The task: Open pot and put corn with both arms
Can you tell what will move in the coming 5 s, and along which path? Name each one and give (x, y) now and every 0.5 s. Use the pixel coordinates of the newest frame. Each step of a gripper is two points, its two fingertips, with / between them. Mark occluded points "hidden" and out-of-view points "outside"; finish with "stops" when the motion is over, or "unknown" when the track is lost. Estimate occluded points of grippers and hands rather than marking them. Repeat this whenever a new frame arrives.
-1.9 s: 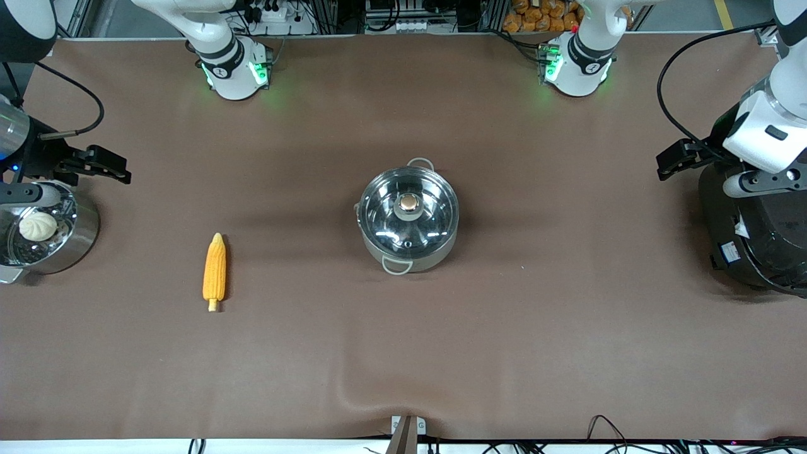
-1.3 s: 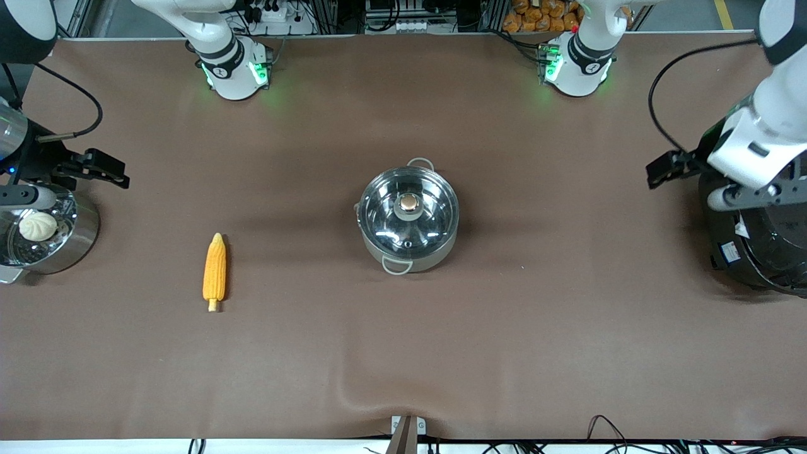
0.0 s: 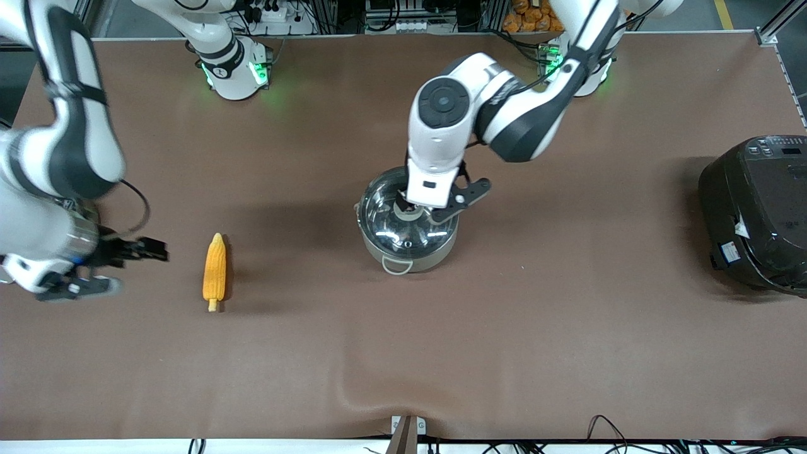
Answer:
yellow corn cob: (214, 271) (214, 271) (214, 271) (214, 271) (214, 271) (214, 271) (214, 272) (231, 267) (281, 250) (330, 234) (370, 223)
glass pot lid with knob: (409, 209) (409, 209) (409, 209) (409, 209) (409, 209) (415, 217) (457, 227) (525, 237) (554, 242) (583, 247) (602, 250)
robot's left gripper: (412, 207)/(445, 186) (402, 205)/(433, 185) (395, 209)/(425, 189) (398, 211)/(425, 193) (401, 212)/(419, 199) (402, 212)/(418, 202) (454, 232)/(472, 220) (553, 249)/(573, 239) (600, 251)/(620, 245) (606, 255)/(625, 251) (602, 257)/(621, 252)
robot's right gripper: (123, 262)/(163, 256) (190, 281)/(225, 274) (185, 272)/(219, 265) (183, 275)/(216, 269) (189, 276)/(222, 270) (193, 275)/(226, 269) (198, 275)/(223, 270) (204, 277)/(218, 274) (221, 270)/(236, 267) (303, 243)/(319, 242) (372, 218)/(386, 218)

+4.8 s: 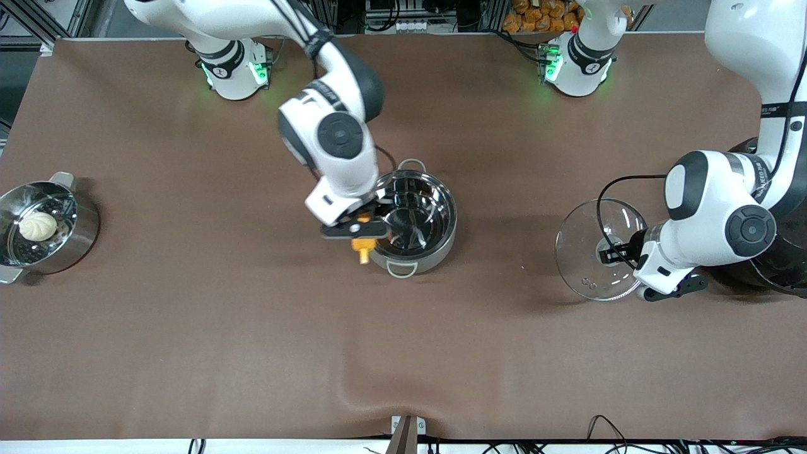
yellow corn cob: (363, 223) (384, 222) (398, 218) stops
glass pot lid with knob: (603, 250) (600, 251) (595, 252) (588, 252) (581, 252) (577, 252) stops
robot's left gripper: (604, 257)/(623, 252) (602, 257)/(620, 252) (595, 258)/(613, 254) (588, 258)/(605, 254) (582, 258)/(600, 254) (577, 255)/(594, 251) (575, 252)/(591, 249) (571, 250)/(587, 247) (571, 257)/(604, 251) (612, 249)/(653, 241) (650, 200)/(698, 190)
robot's right gripper: (353, 220)/(369, 219) (380, 225)/(394, 224) (390, 216)/(404, 215) (392, 210)/(406, 209) (394, 208)/(408, 207) (389, 205)/(418, 203) (366, 219)/(402, 218) (277, 256)/(316, 249) (161, 234)/(206, 226) (89, 179)/(141, 169) (66, 160)/(118, 153)

